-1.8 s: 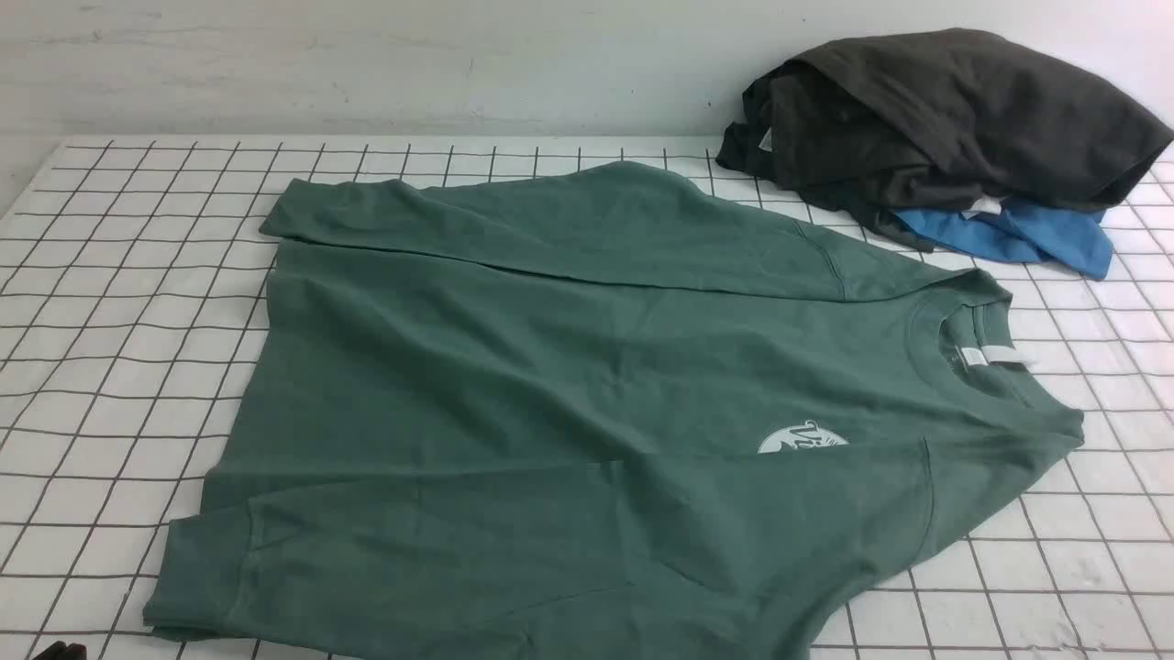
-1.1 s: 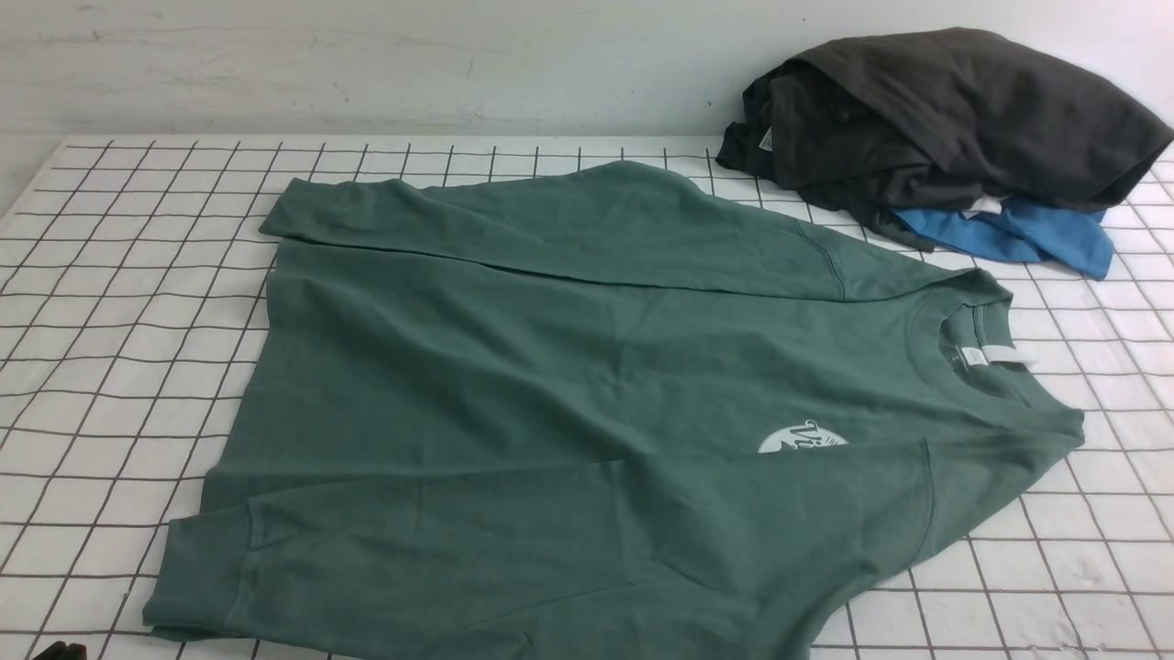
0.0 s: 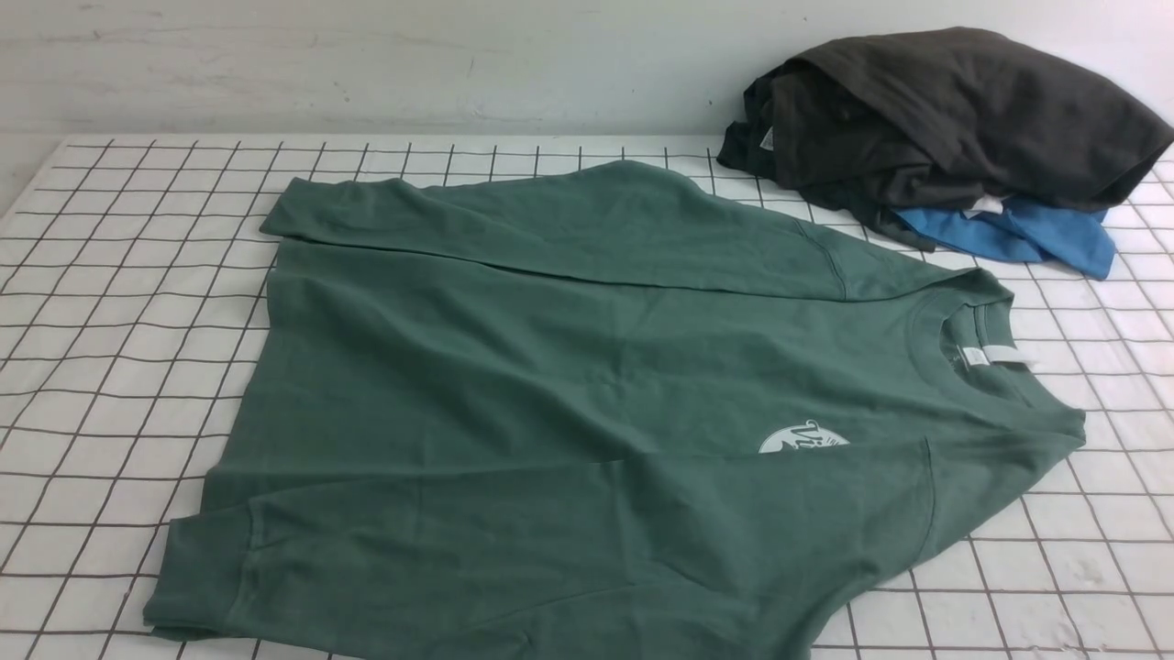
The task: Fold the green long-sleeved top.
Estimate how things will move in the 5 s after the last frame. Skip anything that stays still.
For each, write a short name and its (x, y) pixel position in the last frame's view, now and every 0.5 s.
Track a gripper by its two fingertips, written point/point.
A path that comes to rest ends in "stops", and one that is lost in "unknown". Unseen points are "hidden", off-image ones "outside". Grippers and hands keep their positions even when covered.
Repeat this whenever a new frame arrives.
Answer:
green long-sleeved top: (598, 424) (598, 424) (595, 424) (593, 425) (591, 425) (589, 425) (579, 412) (576, 409) (576, 408) (576, 406) (575, 415)
robot's left gripper: outside (167, 427)/(170, 427) (233, 592)/(267, 594) (196, 590)/(201, 591) (103, 576)/(179, 573) (156, 562)/(160, 562) (192, 264)/(194, 264) (252, 188)/(308, 193) (253, 221)/(296, 215) (280, 154)/(283, 153) (203, 276)/(208, 276)
robot's right gripper: outside outside (1068, 497)/(1069, 497) (1059, 489)/(1060, 489) (1049, 491)/(1050, 490) (1043, 494)/(1044, 493) (1044, 490)/(1044, 490) (1038, 515)/(1038, 515) (1032, 527)/(1032, 527) (1031, 532)/(1032, 532) (1034, 510)/(1035, 510)

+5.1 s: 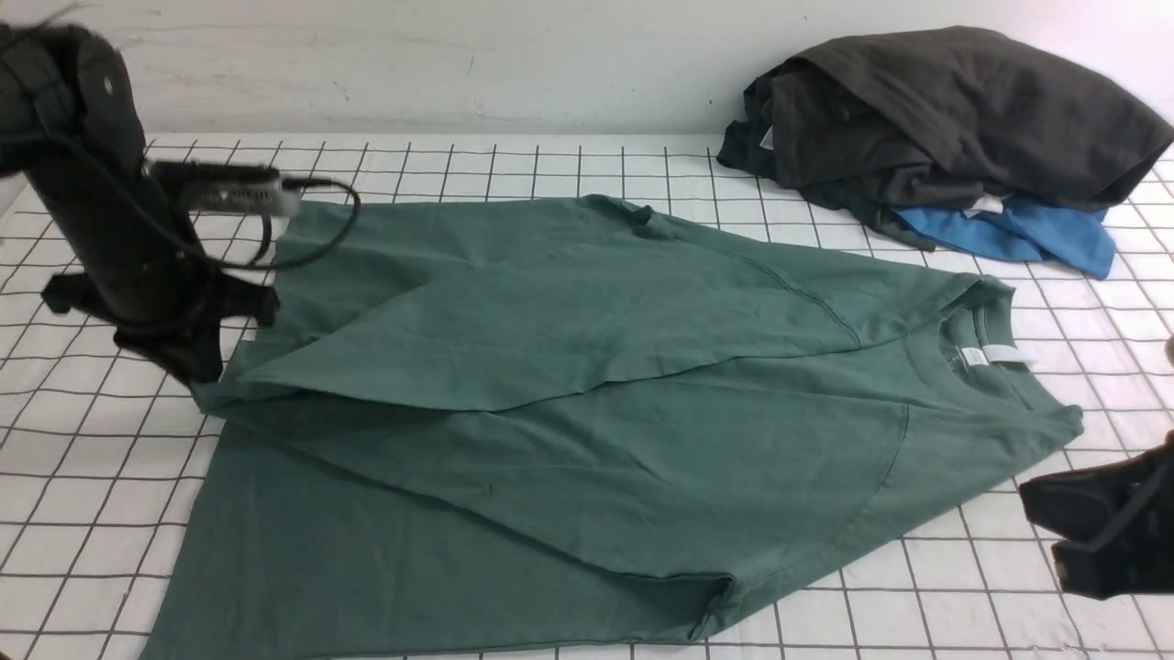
green long-sleeved top: (574, 418) (574, 418) (574, 418) (594, 400) (609, 385) (603, 368) (598, 329) (596, 289) stops
robot's left gripper: (203, 365)/(208, 365) (187, 377)/(247, 407) (190, 628)/outside (199, 566)/(200, 568) (167, 496)/(168, 497) (171, 492)/(172, 494) (184, 260)/(186, 261) (265, 180)/(306, 191) (380, 206)/(409, 213) (443, 248)/(443, 248) (481, 286)/(481, 286)
robot's right gripper: (1036, 501)/(1036, 501) (1020, 501)/(1021, 501) (951, 551)/(951, 550) (946, 567)/(946, 567) (976, 481)/(990, 415) (972, 507)/(971, 473) (974, 277)/(976, 274) (872, 244)/(895, 234) (693, 271)/(694, 270) (706, 187)/(707, 187) (656, 282)/(659, 281)

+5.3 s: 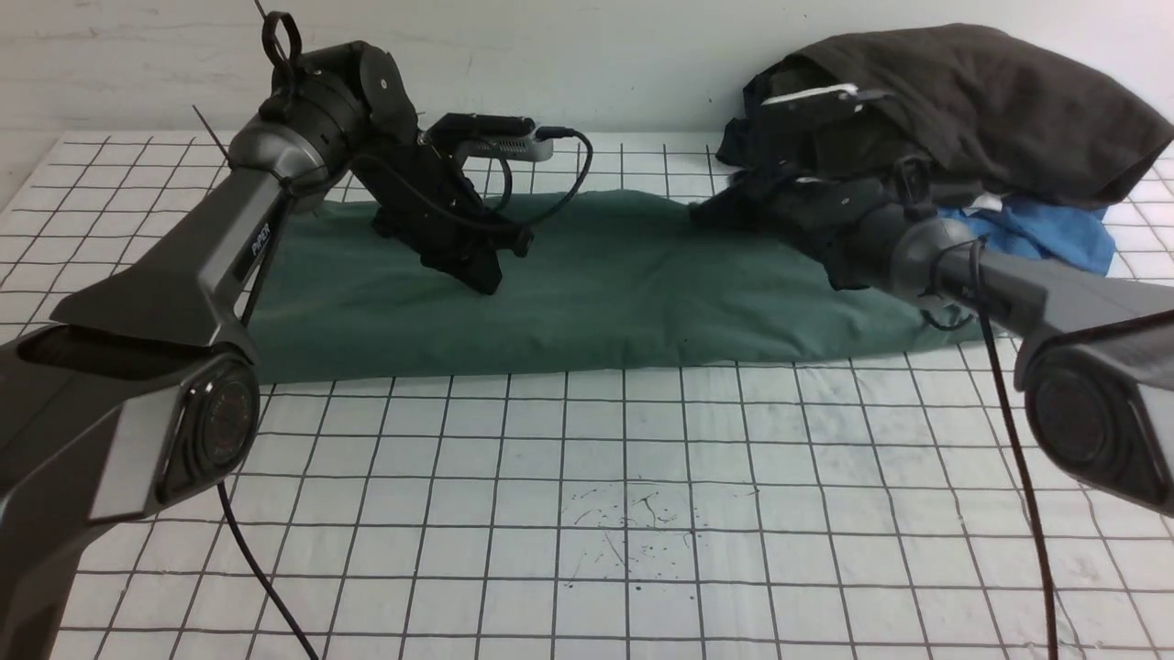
green long-sleeved top: (598, 292) (598, 292) (596, 292) (595, 292) (643, 289) (704, 286) (656, 290) (632, 296) (618, 298) stops
robot's left gripper: (494, 287)/(494, 287) (434, 241)/(434, 241) (351, 65)/(351, 65) (239, 259)/(239, 259) (62, 470)/(62, 470) (136, 576)/(137, 576) (159, 565)/(159, 565) (160, 561)/(160, 561) (134, 514)/(134, 514) outside outside
robot's right gripper: (728, 188)/(729, 187) (757, 205)/(758, 204) (1010, 282)/(1047, 284) (935, 323)/(996, 331) (1035, 265)/(1037, 265) (875, 135)/(877, 135) (503, 235)/(510, 235) (499, 203)/(539, 200) (520, 263)/(521, 263) outside (1147, 5)/(1147, 5)

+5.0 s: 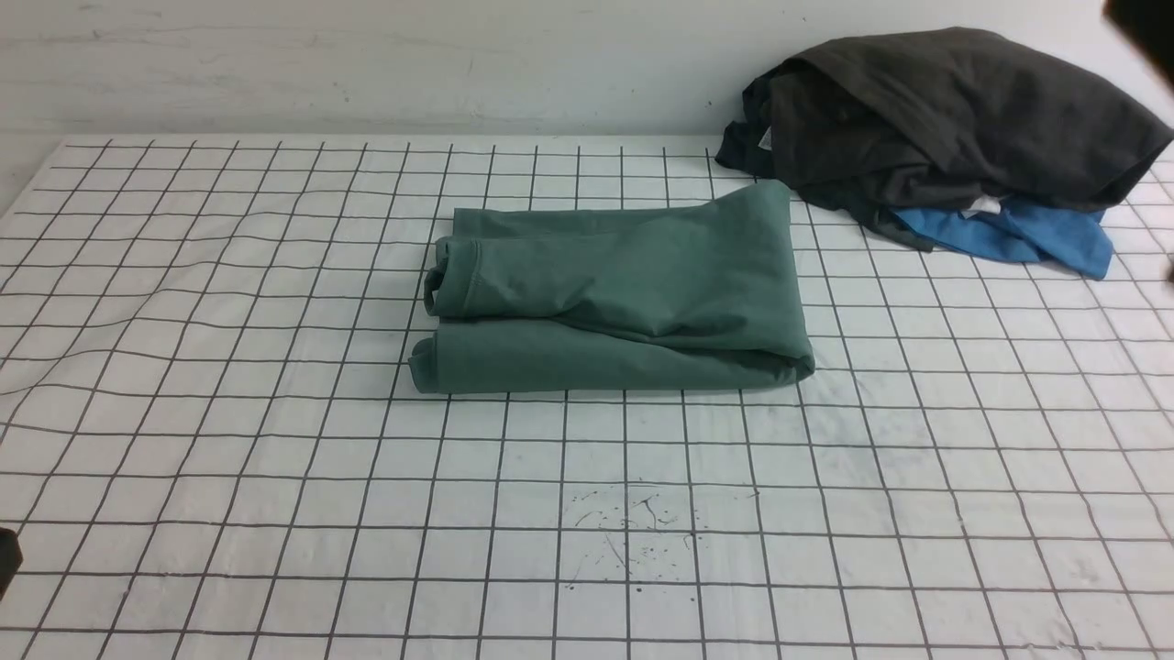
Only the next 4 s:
robot's left gripper: outside outside (3, 557)/(3, 557) (3, 558)/(3, 558) (8, 562)/(8, 562) outside stops
robot's right gripper: (1147, 5)/(1147, 5) (1018, 551)/(1018, 551) (1141, 614)/(1141, 614) outside stops

